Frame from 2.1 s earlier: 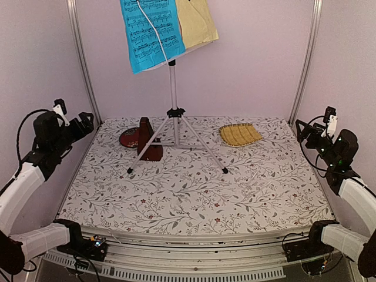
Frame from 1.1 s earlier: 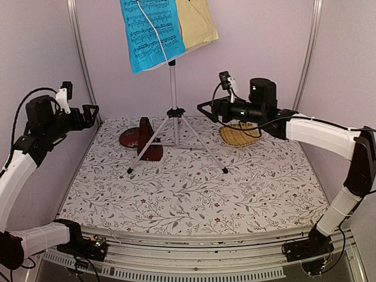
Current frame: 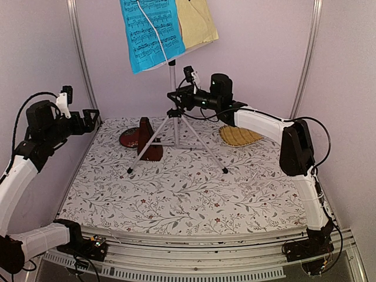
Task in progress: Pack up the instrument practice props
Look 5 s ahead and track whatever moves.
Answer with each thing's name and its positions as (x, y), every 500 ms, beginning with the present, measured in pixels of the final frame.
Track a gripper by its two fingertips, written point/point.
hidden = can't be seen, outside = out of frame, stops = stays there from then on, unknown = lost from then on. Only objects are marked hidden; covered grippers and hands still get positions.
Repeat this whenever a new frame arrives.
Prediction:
tripod music stand with sheets: (173, 83) (178, 87) (183, 91) (197, 89) (208, 86) (212, 85) stops
dark red wooden metronome: (149, 142) (149, 142) (149, 142) (149, 142) (149, 141) (150, 141) (150, 140) (150, 140) (150, 140) (145, 142) (142, 151)
robot's left gripper: (80, 114)/(99, 112) (80, 114)/(99, 112) (80, 114)/(99, 112) (80, 114)/(99, 112) (80, 114)/(99, 112) (82, 115)/(100, 112) (126, 131)/(143, 128) (136, 118)/(151, 117) (139, 123)/(152, 123) (140, 123)/(149, 123) (119, 130)/(128, 131)
robot's right gripper: (168, 96)/(173, 93) (169, 97)/(171, 96) (178, 104)/(180, 102) (193, 100)/(196, 98) (209, 94)/(211, 93) (210, 94)/(221, 86) (234, 96)/(251, 85) (258, 112)/(276, 105) (257, 121)/(275, 116) (256, 123)/(275, 118) (256, 124)/(274, 119)

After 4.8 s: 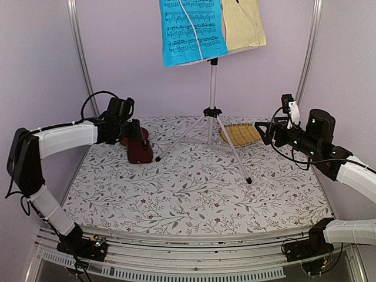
dark red wooden metronome: (139, 145) (146, 159) (157, 167) (171, 171) (182, 175) (182, 175) (182, 175) (182, 175) (182, 176) (182, 181) (185, 183)
robot's left gripper: (129, 127)/(137, 127) (125, 136)/(133, 138) (165, 151)/(170, 156) (179, 146)/(187, 159) (154, 133)/(170, 143) (157, 182)/(166, 181) (157, 182)/(165, 182) (160, 184)/(167, 183) (159, 182)/(167, 181) (165, 176)/(173, 178) (158, 156)/(173, 161)
robot's right gripper: (256, 124)/(275, 119) (255, 124)/(274, 120) (255, 125)/(273, 120) (252, 129)/(268, 123) (237, 141)/(247, 137) (204, 174)/(210, 174) (199, 173)/(205, 173) (198, 177)/(203, 176) (194, 179)/(199, 178) (191, 194)/(195, 191) (201, 181)/(215, 167)

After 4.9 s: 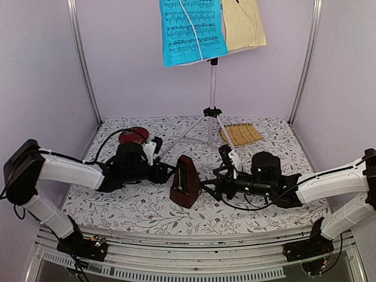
robot's left gripper: (162, 164)/(175, 169) (128, 99)/(144, 101) (113, 111)/(130, 113) stops
robot's right gripper: (200, 184)/(213, 172) (200, 156)/(216, 141) (180, 173)/(193, 155) (176, 182)/(189, 163) (175, 178)/(187, 162) (177, 174)/(187, 163) (178, 175)/(188, 164) (179, 175)/(189, 164) (180, 174)/(189, 165) stops

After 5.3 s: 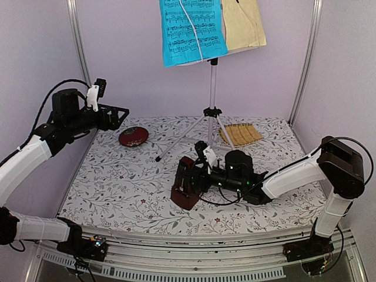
robot's left gripper: (111, 108)/(128, 112) (111, 108)/(128, 112) (95, 103)/(114, 105) (165, 166)/(175, 180) (176, 167)/(186, 180) (180, 166)/(187, 175) (180, 165)/(188, 176) (179, 164)/(189, 178) (177, 165)/(187, 178) (177, 169)/(185, 179) (179, 169)/(184, 177)
robot's right gripper: (181, 172)/(191, 164) (178, 175)/(194, 162) (220, 144)/(237, 130) (258, 135)/(273, 137) (257, 137)/(270, 140) (256, 135)/(269, 139) stops

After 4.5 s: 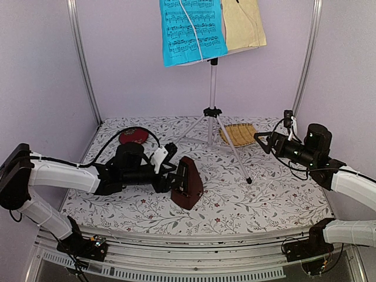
robot's left gripper: (177, 169)/(185, 179) (179, 169)/(184, 177) (179, 169)/(184, 176) (167, 166)/(178, 177) (162, 182)/(172, 186) (168, 183)/(177, 187) (171, 184)/(179, 188) (173, 187)/(181, 191) (172, 188)/(180, 194) (134, 135)/(147, 138) (107, 116)/(122, 117)
robot's right gripper: (255, 135)/(267, 138) (254, 136)/(266, 138) (254, 136)/(266, 138) (253, 137)/(262, 139) (216, 180)/(225, 181) (205, 183)/(213, 183) (200, 181)/(207, 182) (196, 178)/(203, 178) (195, 175)/(203, 175) (232, 156)/(245, 158) (262, 176)/(274, 181)

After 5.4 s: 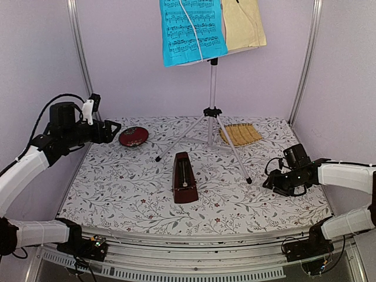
clear plastic metronome cover: (257, 186) (257, 186) (258, 187) (261, 188) (262, 188) (254, 192) (237, 198) (225, 207) (218, 212) stops
robot's left gripper: (104, 124)/(121, 126) (103, 124)/(120, 126) (103, 124)/(120, 126) (103, 125)/(120, 127) (103, 125)/(120, 128) (101, 124)/(117, 126) (136, 134)/(145, 144) (189, 184)/(189, 194) (202, 198)/(200, 204) (202, 203)/(201, 207) (203, 204)/(202, 207)
robot's right gripper: (264, 185)/(273, 190) (260, 190)/(269, 194) (263, 190)/(267, 191) (267, 188)/(270, 188) (267, 189)/(269, 190) (277, 170)/(277, 170) (245, 185)/(246, 185) (226, 208)/(226, 208) (221, 212)/(221, 212) stops

